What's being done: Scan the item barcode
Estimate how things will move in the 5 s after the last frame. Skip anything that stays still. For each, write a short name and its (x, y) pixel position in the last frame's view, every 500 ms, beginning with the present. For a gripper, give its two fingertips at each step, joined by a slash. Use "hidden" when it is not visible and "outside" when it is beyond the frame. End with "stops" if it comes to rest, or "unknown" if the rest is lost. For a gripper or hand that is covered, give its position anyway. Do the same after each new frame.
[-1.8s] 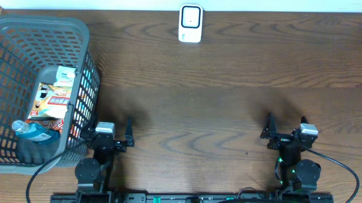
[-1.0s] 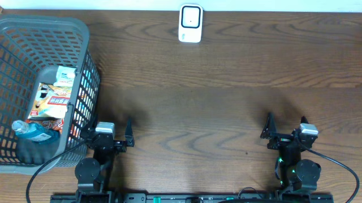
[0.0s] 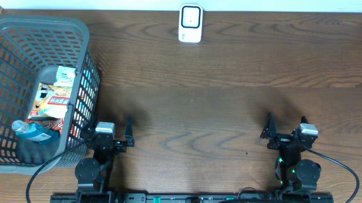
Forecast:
robot's left gripper: (99, 113)/(129, 117) (99, 113)/(129, 117) (99, 113)/(129, 117) (99, 113)/(129, 117) (101, 105)/(133, 113) (97, 57)/(131, 66) (88, 45)/(124, 48) (2, 117)/(20, 83) (22, 133)/(29, 102) (20, 136)/(26, 106) (21, 147)/(24, 118)

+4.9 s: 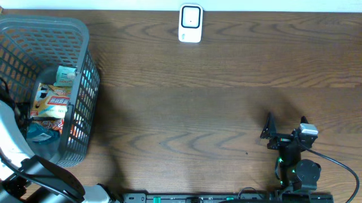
blue mouthwash bottle: (36, 132) (36, 132) (29, 115) (18, 87) (29, 64) (102, 57) (167, 64) (190, 74) (194, 82) (200, 84) (205, 86)
robot's left gripper: (20, 147)/(24, 118) (26, 139)/(28, 122) (27, 134)/(28, 124) (5, 103)/(5, 91) (12, 75)/(11, 65) (89, 55)/(91, 47) (164, 60)/(170, 54) (187, 74)/(193, 69) (188, 76)/(195, 71) (187, 80)/(196, 74) (178, 92)/(198, 79)

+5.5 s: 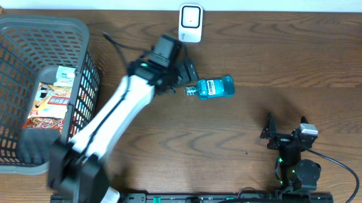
yellow and white snack bag: (51, 101) (51, 101) (51, 101) (51, 101) (51, 102) (51, 103) (51, 103) (51, 103) (54, 99) (38, 83) (76, 67)
robot's left gripper: (171, 77)/(195, 69) (35, 59)/(66, 35) (26, 124)/(34, 94) (44, 124)/(53, 98) (53, 119)/(58, 106) (50, 107)/(50, 106) (33, 106)/(40, 85) (51, 115)/(58, 96) (63, 100)/(64, 96) (29, 87)/(30, 85) (45, 54)/(46, 52)

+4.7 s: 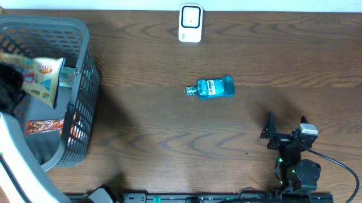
yellow and white snack bag: (32, 77) (106, 61) (160, 86) (200, 115) (203, 117) stops
robot's left gripper: (13, 72)/(14, 70) (94, 51)/(95, 50) (171, 95)/(172, 95) (203, 111)/(204, 111) (196, 108)/(218, 110) (191, 113)/(216, 115) (162, 72)/(192, 70) (28, 76)/(61, 50) (2, 119)/(15, 86) (30, 136)/(40, 111) (56, 134)/(62, 120)

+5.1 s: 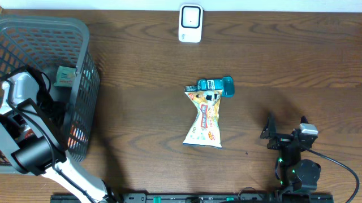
red candy bar: (49, 126) (43, 122) (16, 93) (84, 62) (160, 75) (210, 98) (230, 117) (233, 122) (235, 126) stops
robot's left gripper: (60, 131)/(62, 126) (54, 124)/(55, 123) (21, 88)/(21, 86) (95, 68)/(96, 67) (181, 71)/(181, 70) (217, 95)/(218, 95) (224, 116)/(227, 116) (219, 115)/(229, 115) (195, 81)/(220, 90) (32, 68)/(72, 53) (32, 134)/(43, 103)

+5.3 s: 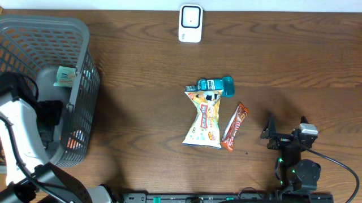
small orange and white pack: (72, 139) hidden hidden (54, 111) (41, 92) (111, 87) (166, 91) (176, 107) (175, 112) stops
robot's left gripper: (53, 142)/(59, 114) (72, 153)/(73, 127) (75, 148)/(74, 134) (55, 118)/(56, 105) (41, 92)/(42, 78) (117, 78)/(123, 69) (169, 92)/(180, 87) (173, 106)/(184, 102) (172, 113)/(182, 110) (171, 113)/(182, 110) (161, 96)/(188, 91)

